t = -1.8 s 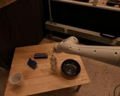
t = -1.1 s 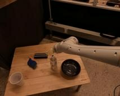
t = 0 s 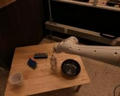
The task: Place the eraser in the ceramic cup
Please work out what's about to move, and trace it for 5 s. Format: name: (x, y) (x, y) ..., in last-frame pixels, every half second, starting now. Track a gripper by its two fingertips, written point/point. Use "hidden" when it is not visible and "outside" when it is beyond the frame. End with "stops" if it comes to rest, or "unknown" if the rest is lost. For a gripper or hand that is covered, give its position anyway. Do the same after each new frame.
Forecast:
robot's right gripper: (57, 47)/(46, 53) (56, 44)/(46, 50) (46, 32)/(41, 43) (39, 33)/(38, 45) (40, 41)/(39, 51) (40, 44)/(38, 54) (38, 48)/(36, 58) (37, 49)/(35, 59) (37, 50)/(34, 59) (39, 50)/(37, 60) (39, 54)/(37, 58)

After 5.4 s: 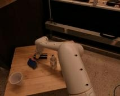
black eraser with white stripes: (40, 56) (40, 52) (35, 50) (32, 51) (27, 52) (18, 56) (6, 64) (2, 74) (1, 86) (2, 84) (1, 76)
robot's right gripper: (38, 56)/(38, 57) (37, 53)/(37, 53) (33, 49)/(33, 50) (28, 52)/(28, 52) (27, 52)/(27, 53) (15, 56)/(15, 57) (0, 66)/(0, 67) outside outside outside outside

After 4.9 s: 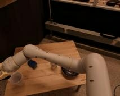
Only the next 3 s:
black eraser with white stripes: (1, 76) (3, 76) (5, 76) (6, 76) (8, 76) (9, 77) (9, 78)
robot's right gripper: outside outside outside/(0, 79) (3, 78)/(3, 79) (5, 78)/(5, 79) (4, 74)/(7, 84) (4, 71)/(8, 87)

